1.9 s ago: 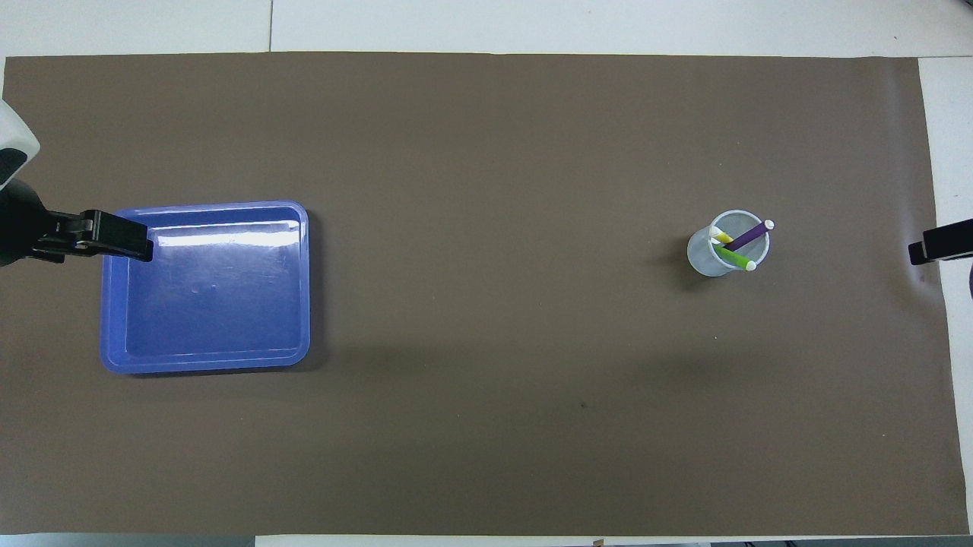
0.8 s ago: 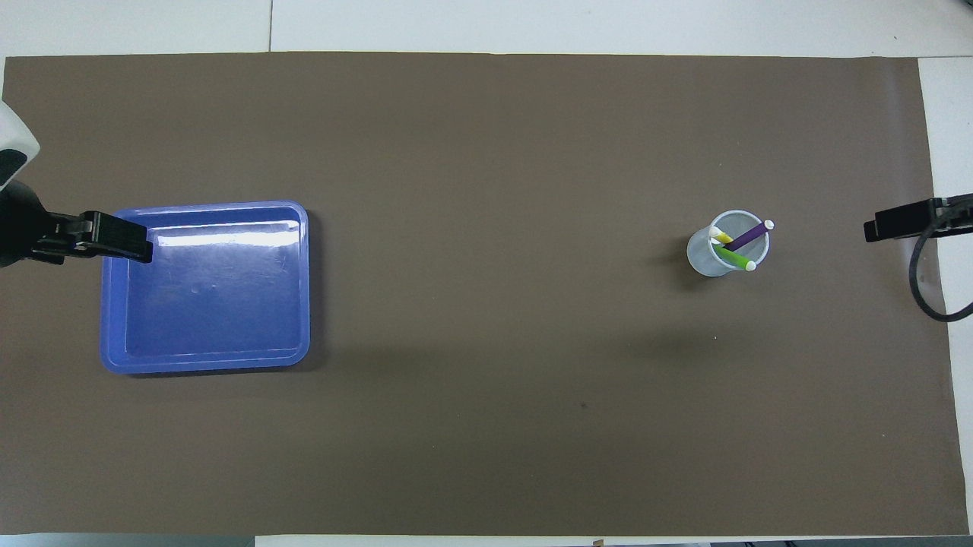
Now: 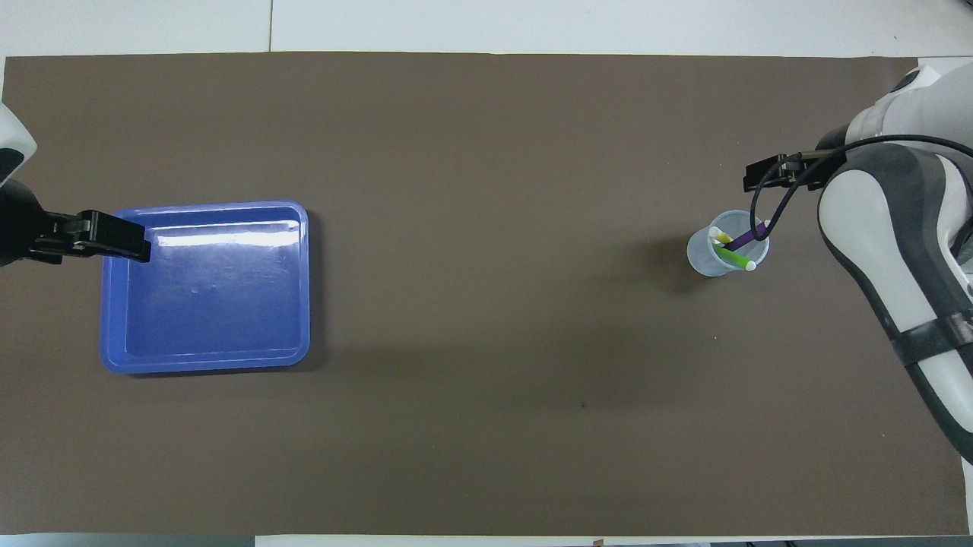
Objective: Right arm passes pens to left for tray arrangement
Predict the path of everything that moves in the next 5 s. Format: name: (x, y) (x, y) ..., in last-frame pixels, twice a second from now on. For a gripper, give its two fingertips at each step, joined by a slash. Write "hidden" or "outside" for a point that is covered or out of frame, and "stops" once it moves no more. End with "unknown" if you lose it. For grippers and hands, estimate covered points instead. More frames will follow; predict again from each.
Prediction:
purple pen: (740, 242) (740, 242) (740, 242) (740, 242) (740, 242) (740, 242) (741, 242) (744, 243) (751, 239) (730, 225) (579, 202)
robot's left gripper: (135, 250)/(51, 252) (133, 252)/(50, 256) (134, 256)/(50, 264) (137, 261)/(54, 269) (137, 263)/(54, 271) (137, 263)/(54, 271) (138, 262)/(54, 272) (139, 261)/(56, 272) (140, 262)/(56, 272) (148, 257)/(67, 279) (196, 257)/(130, 306)
robot's right gripper: (806, 183)/(746, 184) (786, 203)/(744, 203) (782, 225)/(746, 223) (780, 230)/(748, 228) (778, 228)/(748, 226) (773, 228)/(750, 227) (772, 229)/(750, 228) (768, 228)/(757, 228) (768, 228)/(757, 228) (790, 193)/(777, 195) (621, 169)/(608, 162)

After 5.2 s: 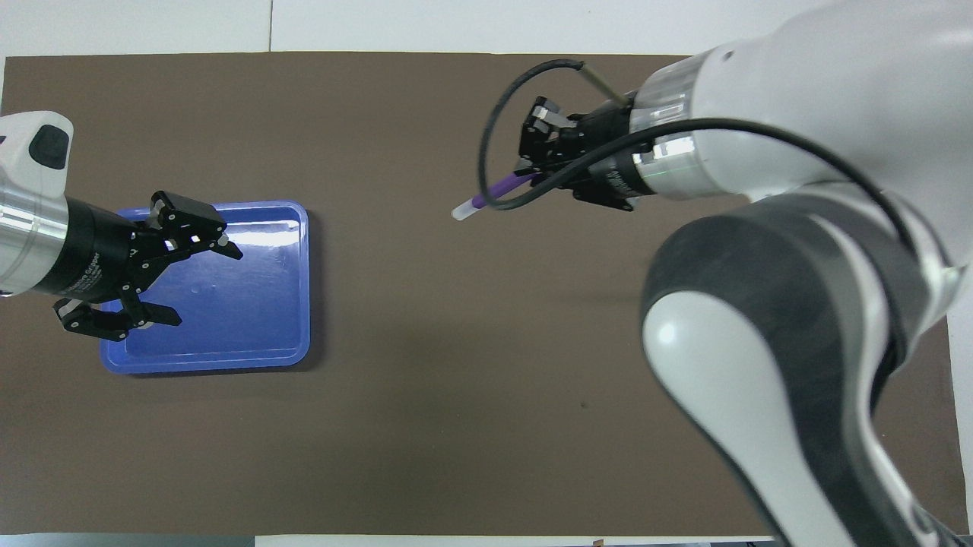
purple pen: (494, 193) (368, 226) (313, 245) (317, 252) (319, 252) (319, 252) (319, 255) (316, 260) (316, 260) (316, 257) (288, 282)
robot's left gripper: (228, 251)/(170, 312) (260, 216)/(236, 300) (267, 189)/(269, 273) (291, 201)/(292, 283) (311, 216)/(312, 288) (327, 237)/(327, 288) (325, 244)/(326, 278) (322, 249)/(323, 265) (323, 248)/(323, 264) (317, 247)/(317, 262) (285, 266)/(279, 279)
robot's right gripper: (528, 177)/(515, 168) (403, 222)/(392, 210) (351, 248)/(340, 235) (352, 254)/(341, 242) (356, 253)/(345, 242) (356, 253)/(346, 242) (355, 255)/(345, 243) (352, 260)/(341, 248) (352, 260)/(342, 248) (408, 263)/(355, 210) (585, 227)/(515, 209)

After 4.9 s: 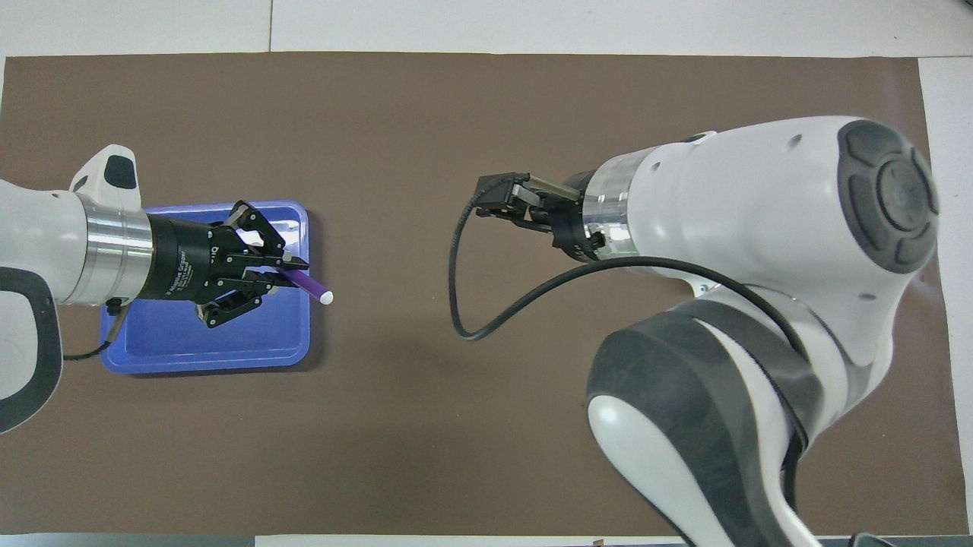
purple pen: (298, 278) (240, 300) (241, 285) (250, 280) stops
robot's left gripper: (297, 262)/(292, 276) (242, 286)/(232, 292) (246, 278)/(236, 281) (255, 274)/(244, 276) (258, 273)/(244, 275) (270, 267)/(219, 277) (269, 266)/(217, 276) (253, 256)/(195, 267) (253, 235)/(193, 260) (256, 221)/(202, 262) (254, 217)/(202, 263)
robot's right gripper: (552, 236)/(483, 207) (726, 195)/(663, 223) (746, 187)/(707, 230) (735, 213)/(707, 245) (731, 223)/(710, 247) (727, 226)/(708, 247) (725, 226)/(708, 247) (725, 227)/(708, 247) (722, 228)/(706, 244) stops

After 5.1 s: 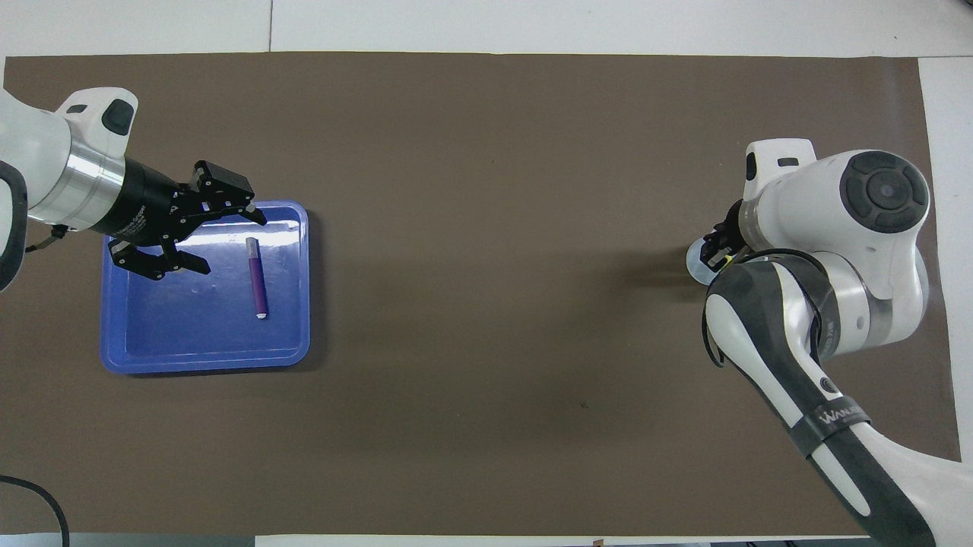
yellow pen: (727, 257) hidden (632, 221) (460, 201) (344, 194) (335, 196) (344, 223) stops
robot's left gripper: (254, 217)/(202, 263) (254, 217)/(202, 263) (256, 217)/(204, 264) (261, 213)/(213, 266) (255, 178)/(242, 259) (261, 146)/(276, 232) (339, 165)/(353, 249) (333, 199)/(345, 279) (316, 186)/(335, 261) (320, 191)/(335, 253) (331, 213)/(336, 235)
robot's right gripper: (717, 231)/(709, 240) (759, 192)/(749, 201) (659, 182)/(646, 182) (492, 179)/(480, 170) (391, 190)/(385, 176) (388, 192)/(382, 178) (382, 225)/(375, 212) stops

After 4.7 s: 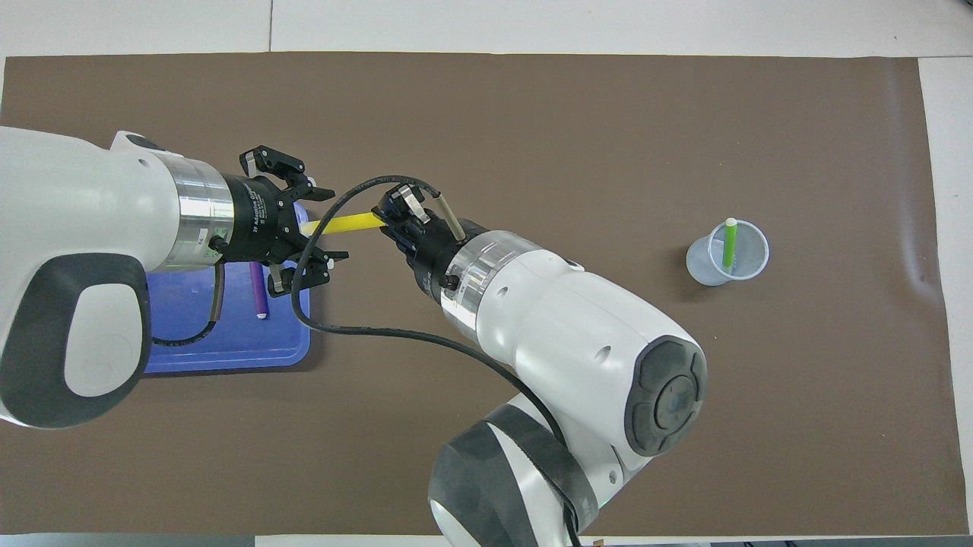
yellow pen: (345, 223) (348, 223) (349, 218) (340, 214) (298, 225) (220, 268) (199, 295) (203, 302) (206, 303) stops
robot's left gripper: (323, 194)/(336, 251) (334, 218)/(337, 233) (334, 217)/(338, 232) (331, 207)/(334, 223) (290, 212)/(290, 227) (206, 250)/(198, 260) (202, 283)/(191, 286) (208, 291)/(197, 293) (212, 291)/(201, 292) (225, 290)/(190, 295) (205, 272)/(147, 281)
robot's right gripper: (386, 222)/(379, 209) (389, 218)/(383, 205) (390, 217)/(383, 205) (421, 232)/(390, 176) (580, 223)/(518, 197) (741, 181)/(674, 197) (788, 180)/(727, 201) (774, 192)/(734, 206) (761, 197)/(724, 210) (752, 210)/(717, 223) (745, 219)/(714, 230)

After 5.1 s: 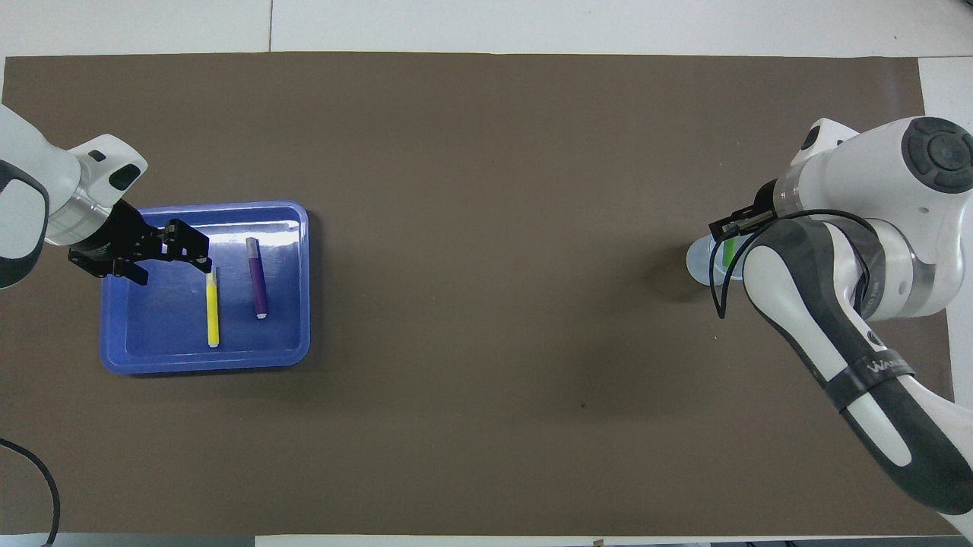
green pen: (728, 248) (728, 248) (728, 249) (735, 249) (764, 215) (668, 206) (511, 177) (400, 195) stops
robot's left gripper: (201, 266)/(141, 277) (232, 233)/(173, 268) (237, 213)/(188, 271) (255, 189)/(222, 260) (259, 175)/(241, 253) (270, 163)/(270, 243) (296, 161)/(310, 240) (348, 174)/(363, 254) (385, 192)/(404, 272) (377, 169)/(403, 241) (377, 160)/(400, 226)
robot's right gripper: (745, 219)/(714, 231) (742, 222)/(717, 231) (736, 226)/(726, 230) (743, 222)/(733, 226) (785, 185)/(773, 189) (693, 166)/(680, 166) (538, 144)/(527, 135) (418, 188)/(410, 176) (441, 193)/(434, 180) stops

